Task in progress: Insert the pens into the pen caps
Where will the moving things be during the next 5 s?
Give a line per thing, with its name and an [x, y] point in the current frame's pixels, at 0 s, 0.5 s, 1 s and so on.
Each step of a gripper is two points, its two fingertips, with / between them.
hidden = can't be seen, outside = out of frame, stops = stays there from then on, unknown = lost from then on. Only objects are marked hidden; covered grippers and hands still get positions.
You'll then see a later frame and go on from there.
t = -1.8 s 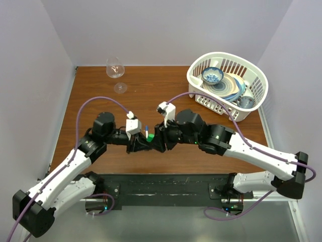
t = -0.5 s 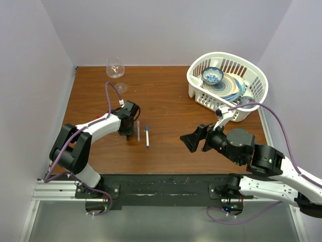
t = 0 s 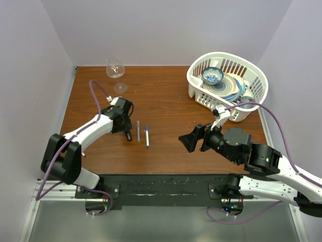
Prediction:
white pen with red tip: [80, 150] [80, 150] [80, 150] [80, 150] [81, 148] [117, 131] [135, 126] [135, 124] [136, 126] [140, 125] [152, 123]
robot's left gripper: [118, 130]/[127, 128] [74, 138]/[80, 130] [76, 152]/[82, 144] [80, 153]/[83, 147] [82, 149]/[82, 149] [116, 131]/[116, 131] [135, 125]/[135, 125] [135, 123]/[135, 123] [136, 125]/[136, 125] [136, 125]/[138, 125] [113, 119]/[120, 113]
robot's right gripper: [179, 136]/[194, 131] [178, 137]/[193, 131] [177, 140]/[192, 134] [175, 142]/[190, 135] [175, 142]/[190, 136] [159, 144]/[172, 138] [142, 136]/[147, 134] [136, 134]/[139, 133] [135, 133]/[137, 132] [136, 132]/[137, 132] [152, 130]/[152, 130]

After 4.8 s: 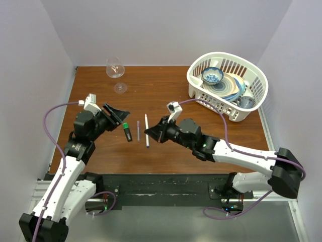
white pen with red tip: [147, 124] [163, 123] [177, 122] [179, 122] [183, 121] [183, 121] [184, 121] [184, 121] [184, 122] [184, 122] [169, 128]
red pen cap: hidden hidden [101, 117] [101, 117] [100, 121] [100, 126] [101, 126] [101, 127] [101, 126] [101, 126] [119, 119]
robot's left gripper: [123, 117]/[129, 113] [91, 120]/[97, 115] [98, 109]/[98, 109] [99, 112]/[99, 112] [97, 119]/[97, 119] [97, 126]/[97, 126] [96, 124]/[99, 123] [99, 124]/[102, 123] [99, 127]/[101, 126] [100, 125]/[102, 125] [128, 108]/[130, 108]
robot's right gripper: [146, 131]/[146, 131] [163, 130]/[163, 130] [175, 129]/[175, 129] [177, 129]/[177, 129] [180, 128]/[180, 128] [180, 128]/[181, 128] [181, 128]/[181, 128] [181, 128]/[181, 128] [181, 128]/[181, 128] [181, 128]/[181, 128] [168, 138]/[168, 138]

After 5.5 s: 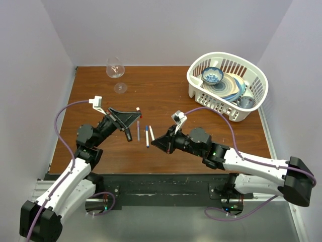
white pen with red tip: [152, 135] [147, 134] [146, 133] [145, 133] [145, 133] [145, 133] [145, 133] [145, 132] [144, 132] [143, 130] [143, 128]
red pen cap: [139, 112] [139, 113] [140, 116] [140, 117] [141, 118] [141, 118] [141, 120] [142, 120] [140, 120] [138, 120] [138, 118]
robot's left gripper: [140, 112]/[140, 113] [140, 114]/[140, 114] [141, 115]/[141, 115] [141, 116]/[141, 117] [142, 117]/[142, 118] [142, 118]/[142, 118] [142, 119]/[142, 120] [142, 119]/[143, 120] [141, 122]/[141, 122] stops
robot's right gripper: [152, 142]/[152, 142] [147, 141]/[147, 141] [146, 141]/[146, 141] [145, 141]/[145, 141] [145, 141]/[145, 140] [145, 141]/[145, 141] [146, 142]/[146, 142] [146, 141]/[146, 141] [145, 139]/[145, 139] [144, 135]/[144, 134] [145, 133]/[145, 133]

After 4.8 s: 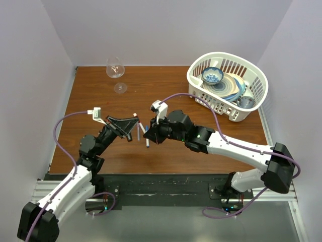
white pen with red tip: [142, 129] [143, 128] [146, 124] [154, 116] [153, 119] [151, 122] [150, 127] [148, 129] [148, 124] [144, 121] [130, 125]
red pen cap: [137, 118] [141, 117] [147, 114] [156, 107] [155, 109] [151, 112] [147, 116] [144, 119] [144, 114] [144, 111] hidden
robot's left gripper: [140, 120]/[140, 120] [143, 124]/[143, 124] [147, 117]/[147, 118] [150, 110]/[152, 113] [154, 111]/[158, 117] [156, 107]/[159, 112] [156, 112]/[156, 113] [148, 118]/[148, 118] [144, 115]/[145, 115] [152, 104]/[152, 104] [120, 111]/[121, 111]
robot's right gripper: [145, 133]/[145, 132] [142, 135]/[142, 135] [145, 128]/[145, 128] [151, 123]/[151, 123] [151, 125]/[151, 125] [148, 128]/[149, 128] [149, 130]/[149, 130] [150, 134]/[150, 134] [148, 131]/[148, 131] [154, 126]/[156, 123] [171, 139]/[180, 128]

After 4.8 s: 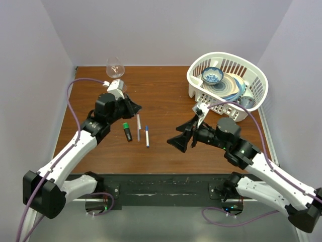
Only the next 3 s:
white pen with red tip: [138, 120] [113, 134] [114, 141] stops
robot's left gripper: [139, 107]/[140, 107] [111, 124]/[112, 124] [111, 132]/[114, 131] [109, 118]/[124, 115] [124, 116]/[135, 124] [127, 118]/[136, 130] [128, 117]/[136, 129]
robot's right gripper: [167, 140]/[176, 128] [171, 139]/[181, 129] [172, 139]/[182, 129] [175, 136]/[188, 129] [184, 124]/[199, 121] stops

